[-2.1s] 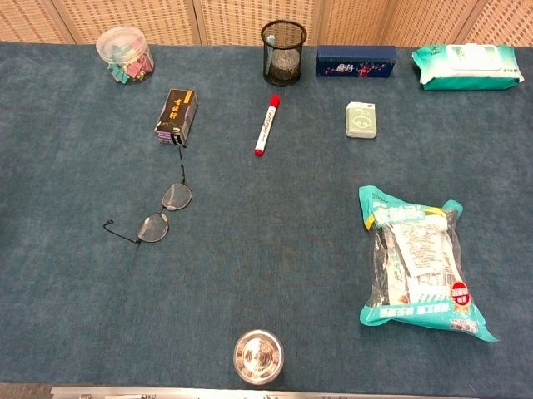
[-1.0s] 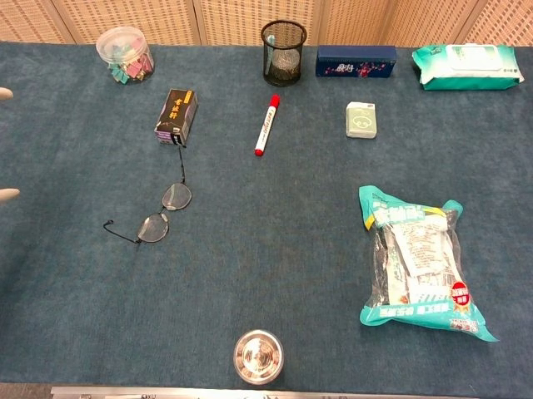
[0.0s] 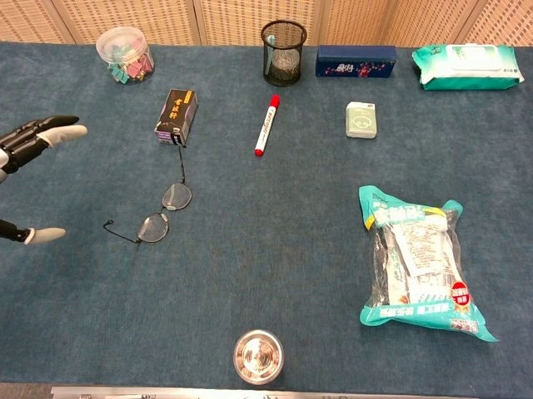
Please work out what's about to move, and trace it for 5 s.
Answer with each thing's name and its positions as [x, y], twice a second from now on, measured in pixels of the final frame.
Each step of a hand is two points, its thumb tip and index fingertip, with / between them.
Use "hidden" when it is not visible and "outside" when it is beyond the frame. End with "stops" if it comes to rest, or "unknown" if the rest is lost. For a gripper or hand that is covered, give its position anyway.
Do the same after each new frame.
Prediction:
left robot hand: [64, 232]/[86, 131] [92, 244]/[114, 137] [124, 246]/[147, 141] [145, 236]/[165, 133] [155, 230]/[169, 129] [151, 224]/[158, 126] [144, 217]/[147, 119] [142, 214]/[142, 114] [148, 226]/[148, 127] [154, 232]/[153, 133] [152, 234]/[153, 139]

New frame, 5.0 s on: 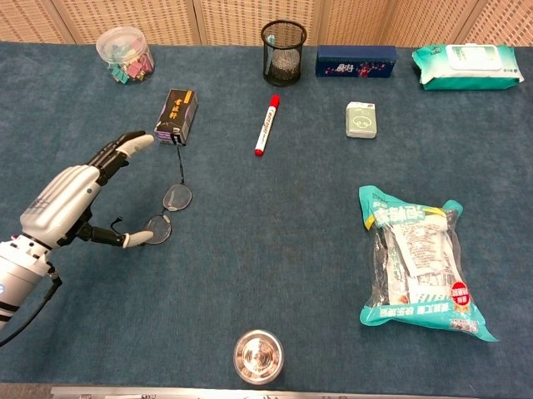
black-framed eyeglasses: [162, 209] [159, 207] [154, 203] [153, 201] [153, 199] [152, 199] [152, 199] [152, 199] [152, 199] [152, 199] [156, 201]
left robot hand: [152, 234]/[153, 139] [137, 221]/[137, 126] [122, 204]/[123, 111] [124, 193]/[130, 103] [125, 178]/[134, 88] [119, 185]/[124, 89] [86, 197]/[88, 98] [64, 184]/[66, 104] [54, 181]/[54, 108] [79, 166]/[79, 89] [116, 172]/[121, 97]

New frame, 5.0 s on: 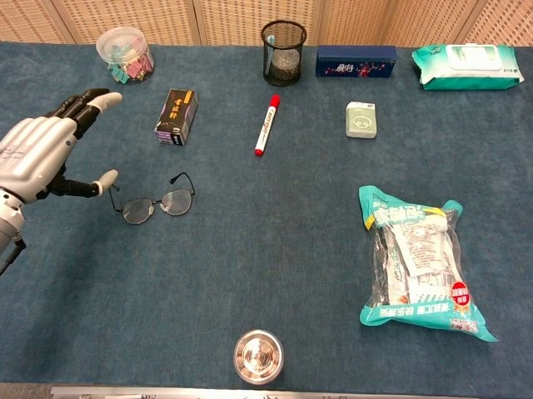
black-framed eyeglasses: [156, 201] [156, 205] [149, 209] [145, 211] [136, 211] [123, 212] stops
left robot hand: [116, 172]/[121, 97] [145, 180]/[152, 109] [160, 191]/[170, 126] [164, 198]/[175, 135] [154, 200]/[164, 139] [137, 199]/[145, 139] [122, 180]/[125, 114] [84, 152]/[82, 76] [114, 151]/[113, 70] [142, 163]/[145, 82] [139, 172]/[142, 97]

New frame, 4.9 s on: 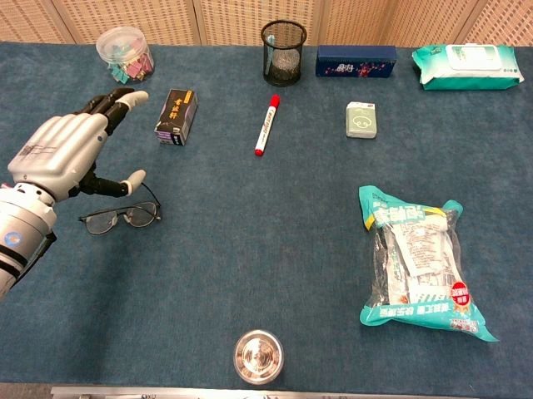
left robot hand: [144, 171]/[147, 96] [127, 176]/[126, 104] [121, 184]/[119, 114] [119, 193]/[117, 127] [121, 199]/[120, 136] [127, 198]/[126, 133] [126, 193]/[127, 128] [122, 198]/[122, 137] [123, 202]/[125, 142] [108, 191]/[108, 127] [65, 162]/[60, 86]

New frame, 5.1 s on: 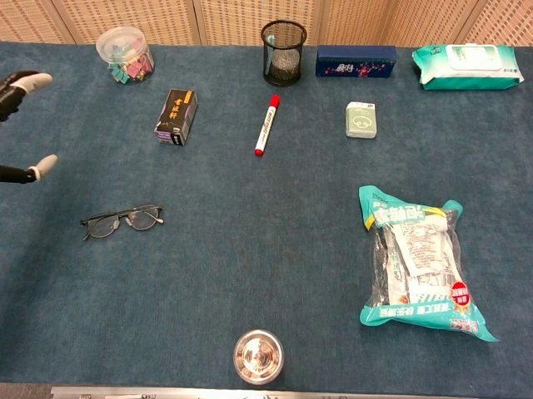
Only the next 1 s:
robot's left hand: [51, 131] outside outside

